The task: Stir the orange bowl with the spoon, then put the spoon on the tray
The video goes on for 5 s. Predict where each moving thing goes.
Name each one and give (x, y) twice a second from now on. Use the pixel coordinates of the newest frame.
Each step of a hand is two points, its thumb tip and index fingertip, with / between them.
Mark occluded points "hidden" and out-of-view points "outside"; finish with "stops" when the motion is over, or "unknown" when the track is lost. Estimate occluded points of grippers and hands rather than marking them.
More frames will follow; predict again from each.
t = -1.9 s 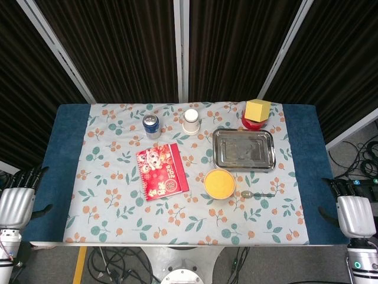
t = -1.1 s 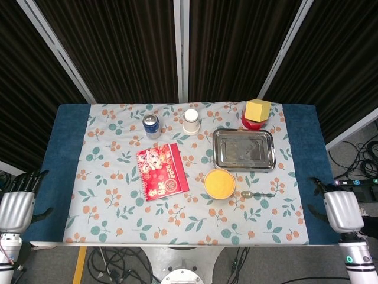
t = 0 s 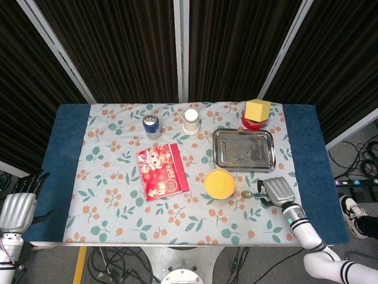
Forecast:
metal spoon: (256, 195) (256, 195) (250, 188) (229, 181) (219, 179) (219, 179) (219, 179) (219, 181) (223, 178) hidden hidden
right robot hand: (261, 198)/(259, 191) (260, 196)/(259, 193) (256, 187)/(254, 184) (236, 178)/(233, 175) (229, 181)/(222, 166) (229, 181)/(223, 170) (227, 180)/(223, 173) (226, 179)/(223, 174) (228, 176)/(223, 170) (230, 169)/(225, 164) (226, 169)/(222, 164)

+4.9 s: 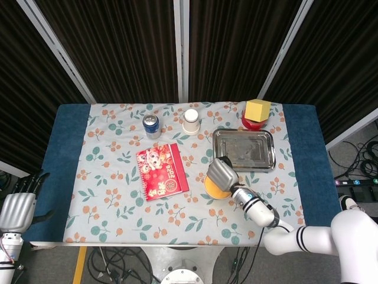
metal spoon: hidden hidden hidden hidden hidden hidden hidden hidden hidden (232, 163) (239, 155)
right robot hand: (227, 167)/(222, 163) (225, 174)/(220, 169) (228, 169)/(224, 164) (224, 174)/(219, 169) (225, 177)/(220, 171) (225, 178)/(220, 174) (225, 179)/(220, 175) (227, 175)/(222, 171) (230, 169)/(225, 164) (238, 163)/(233, 155) (244, 159)/(240, 145)

